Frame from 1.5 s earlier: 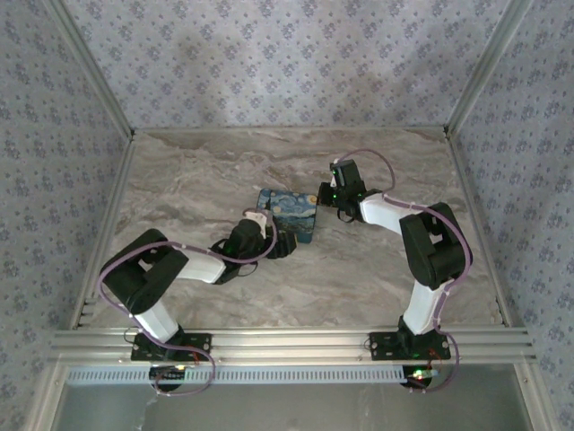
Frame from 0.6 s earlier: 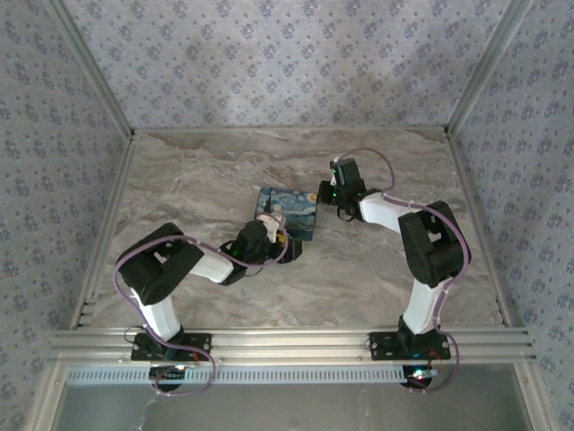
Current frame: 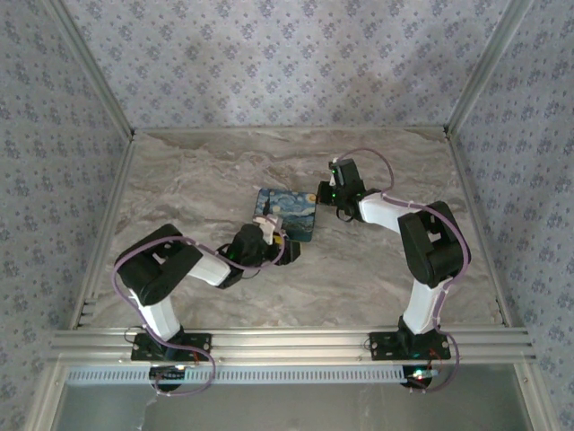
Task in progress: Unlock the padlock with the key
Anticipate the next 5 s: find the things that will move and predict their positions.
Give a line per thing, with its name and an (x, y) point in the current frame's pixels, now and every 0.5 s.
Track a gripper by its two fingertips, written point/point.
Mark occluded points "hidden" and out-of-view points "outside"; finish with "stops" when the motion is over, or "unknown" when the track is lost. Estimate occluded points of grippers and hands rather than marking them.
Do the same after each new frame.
robot's left gripper: (284, 240)/(300, 244) (286, 242)/(300, 246) (286, 244)/(299, 247) (290, 241)/(303, 245) (290, 242)/(301, 244) (291, 241)/(304, 244) (292, 243)/(302, 245) (293, 243)/(303, 244) (293, 243)/(303, 244) (290, 243)/(298, 243) (297, 241)/(307, 242)

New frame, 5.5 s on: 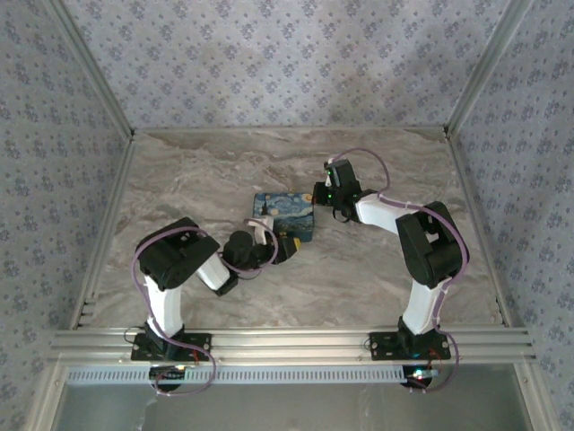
robot's left gripper: (291, 241)/(299, 240) (288, 239)/(298, 239) (295, 239)/(305, 239) (290, 241)/(298, 240) (290, 239)/(294, 238) (289, 238)/(294, 237) (286, 239)/(292, 238) (286, 238)/(289, 237) stops

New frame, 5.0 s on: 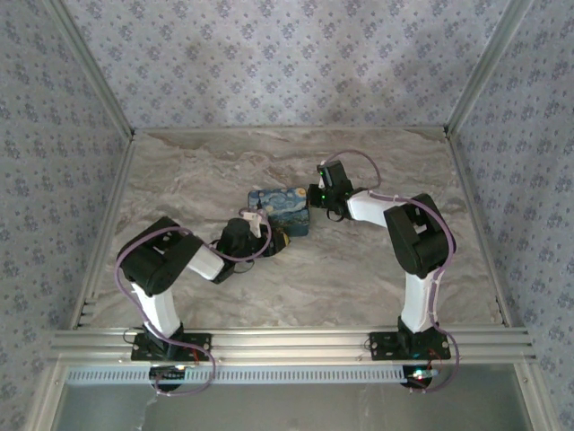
blue Starry Night box: (279, 213) (278, 212) (283, 210) (288, 207) (291, 205) stops
small silver key: hidden hidden hidden (332, 210) (314, 227) (303, 231) (302, 229) (300, 229) (303, 225) (311, 216) (316, 222)
robot's left gripper: (284, 239)/(287, 239) (284, 239)/(285, 238) (287, 237)/(288, 237) (291, 231)/(292, 230) (293, 223)/(294, 222) stops
robot's right gripper: (310, 195)/(311, 195) (313, 198)/(313, 198) (328, 202)/(329, 202) (336, 208)/(336, 208) (317, 231)/(317, 231) (307, 235)/(307, 235) (304, 235)/(304, 235) (302, 232)/(302, 232) (302, 234)/(302, 235) (312, 222)/(312, 222) (320, 224)/(320, 224)

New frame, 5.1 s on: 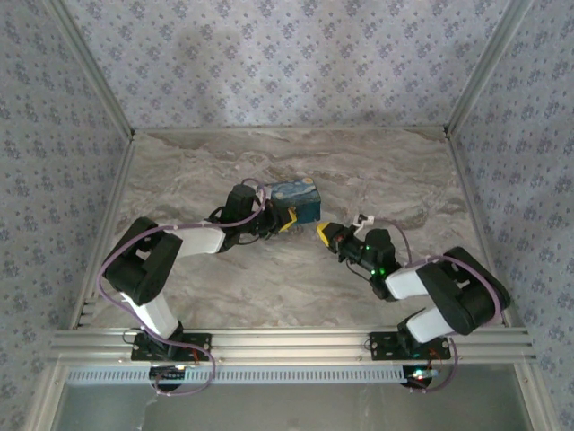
small padlock: (293, 215) (293, 212) (293, 211) (293, 210) (293, 209) (292, 208) (291, 205) (290, 202) (291, 204) (293, 208) (295, 213)
small silver key: (317, 224) (303, 230) (302, 226) (300, 224) (299, 222) (299, 221) (298, 216) (296, 212) (296, 213) (298, 217) (300, 221)
robot's left gripper: (293, 220)/(294, 219) (294, 217)/(294, 216) (294, 216)/(295, 216) (294, 215)/(295, 214) (294, 214)/(295, 213) (294, 212)/(295, 212) (293, 209)/(294, 208) (292, 205)/(292, 204) (292, 205)/(292, 204) (294, 207)/(294, 207) (294, 209)/(295, 208)
robot's right gripper: (319, 227)/(319, 227) (305, 233)/(305, 233) (303, 228)/(303, 228) (302, 226)/(302, 226) (301, 225)/(301, 225) (301, 223)/(301, 223) (301, 219)/(301, 219) (300, 213)/(300, 213) stops

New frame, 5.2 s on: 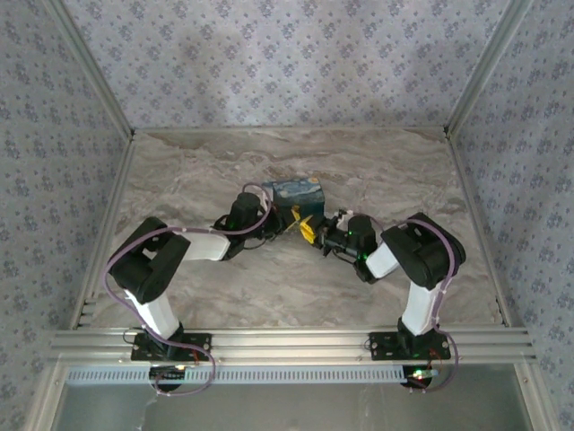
robot's right gripper: (302, 221)/(302, 227) (319, 240)/(323, 248) (320, 237)/(330, 239) (311, 232)/(326, 228) (303, 239)/(317, 232) (303, 235)/(314, 230) (303, 233)/(311, 229) (305, 232)/(307, 231) (303, 235)/(315, 229) stops

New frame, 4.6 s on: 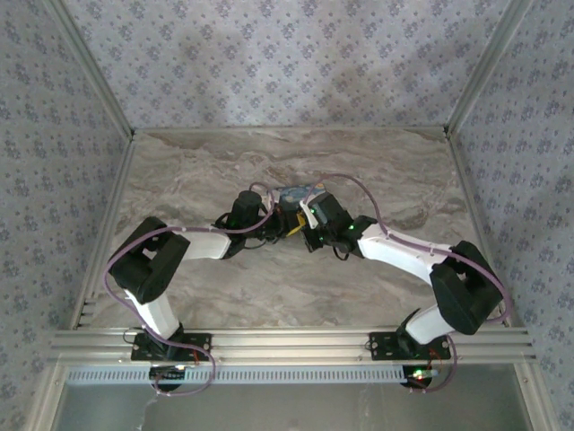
blue Starry Night box: (298, 206) (295, 207) (293, 210) (293, 213) (292, 213) (290, 211) stops
small padlock: (301, 220) (300, 224) (296, 233) (296, 238) (293, 239) (293, 237) (292, 235) (291, 233) hidden hidden hidden
robot's left gripper: (303, 223)/(303, 223) (300, 226)/(301, 226) (295, 238)/(296, 238) (293, 244)/(297, 242) (282, 246)/(291, 243) (261, 240)/(272, 237) (249, 237)/(261, 233) (251, 222)/(263, 217) stops
robot's right gripper: (307, 232)/(309, 231) (304, 235)/(314, 230) (311, 240)/(322, 235) (317, 239)/(328, 236) (316, 240)/(324, 238) (314, 231)/(321, 230) (307, 226)/(318, 224) (295, 241)/(309, 235) (287, 241)/(299, 236) stops

